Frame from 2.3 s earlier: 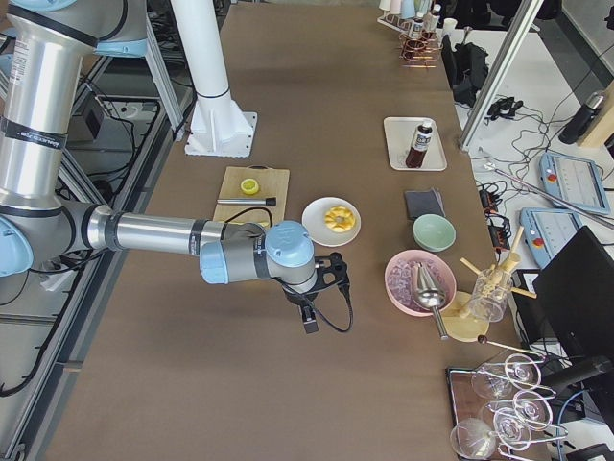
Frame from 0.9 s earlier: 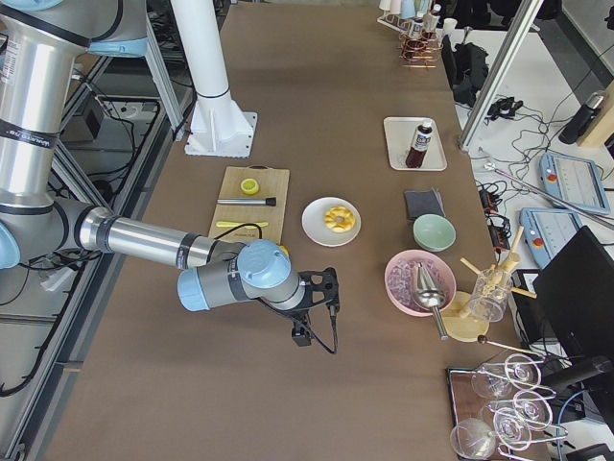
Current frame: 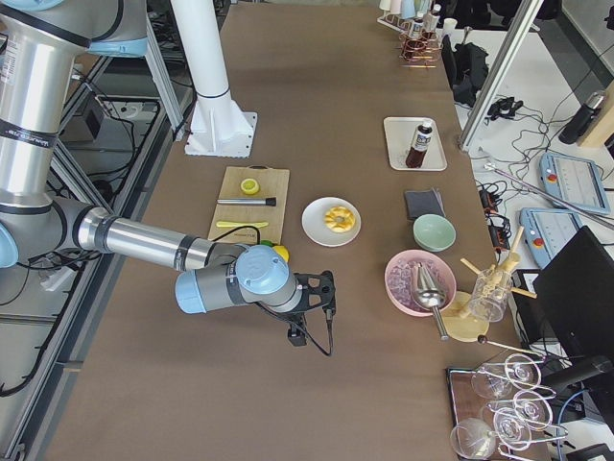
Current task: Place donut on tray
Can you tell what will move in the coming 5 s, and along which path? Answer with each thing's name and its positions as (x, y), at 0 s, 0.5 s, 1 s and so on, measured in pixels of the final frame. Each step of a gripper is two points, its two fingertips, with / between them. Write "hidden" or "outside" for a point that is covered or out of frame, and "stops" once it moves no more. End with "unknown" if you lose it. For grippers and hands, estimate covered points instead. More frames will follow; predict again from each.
round white plate: (331, 221) (331, 221) (331, 221) (331, 221) (331, 221) (331, 221) (334, 215) (337, 207) (340, 185) (341, 147) (339, 126)
golden twisted donut: (339, 219) (339, 219) (339, 219) (339, 219) hidden hidden hidden hidden (345, 183) (345, 146) (342, 125)
robot's left gripper: outside outside outside outside/(317, 2) outside/(320, 3) outside/(321, 3) outside/(321, 3) outside/(321, 3) (336, 2)/(333, 7) (347, 34)/(346, 37) (332, 68)/(332, 71)
robot's right gripper: (304, 299)/(306, 335) (305, 299)/(307, 335) (319, 287)/(322, 321) (343, 256)/(347, 285) (341, 240)/(344, 265) (337, 242)/(338, 258) (334, 245)/(335, 252) (336, 241)/(336, 242) (343, 204)/(343, 205) (338, 167)/(338, 168) (331, 139)/(331, 140)

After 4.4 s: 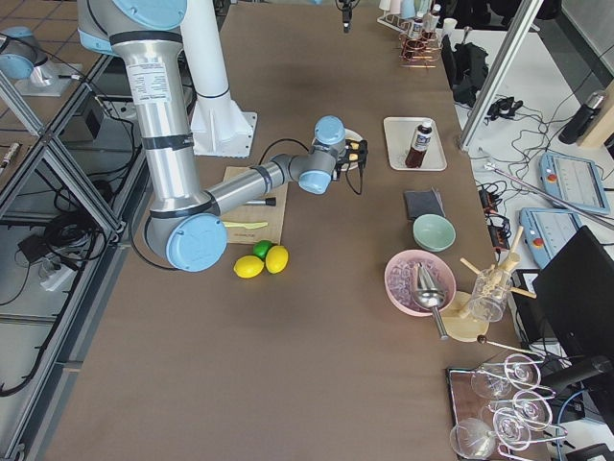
round white plate: (342, 150) (339, 129) (336, 110) (333, 108) (331, 105) (330, 103) (331, 101) (356, 103) (385, 112) (411, 122) (411, 127)
golden twisted donut: (345, 149) (342, 128) (339, 109) (336, 107) (334, 104) (333, 102) (334, 100) (358, 102) (387, 111) (414, 121) (414, 126)
robot's left gripper: (348, 29)/(346, 32) (335, 64)/(335, 66) (322, 83)/(323, 86) (320, 88)/(321, 91) (320, 89)/(321, 91) (321, 89)/(321, 90) (321, 90)/(321, 90) (340, 88)/(340, 88) (382, 98)/(382, 98) (398, 109)/(399, 109) (400, 113)/(400, 114)
robot's right gripper: (339, 171)/(338, 172) (332, 142)/(332, 143) (328, 126)/(328, 127) (326, 123)/(326, 124) (323, 121)/(323, 121) (322, 118)/(322, 119) (321, 115)/(321, 117) (324, 111)/(322, 128) (324, 132)/(322, 154) (326, 161)/(327, 184) (326, 172)/(328, 195)

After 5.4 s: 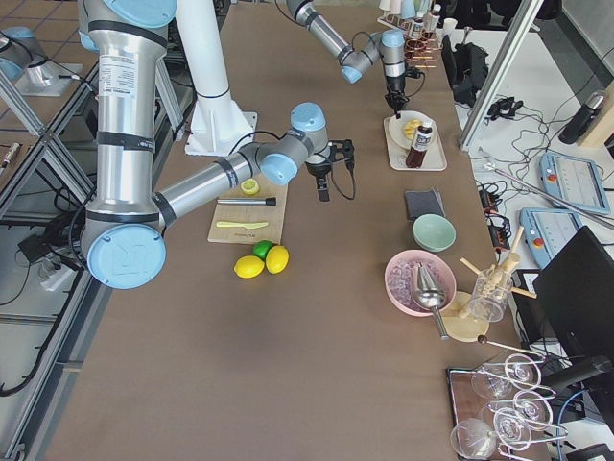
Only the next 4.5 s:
robot's left gripper: (397, 118)/(398, 118) (395, 120)/(397, 121) (390, 112)/(399, 116) (375, 61)/(377, 67) (353, 11)/(348, 19) outside/(330, 0) outside outside stops
robot's right gripper: (325, 176)/(327, 199) (322, 181)/(324, 205) (322, 183)/(324, 207) (329, 201)/(333, 225) (341, 257)/(350, 285) (338, 287)/(349, 319) (337, 293)/(348, 325) stops

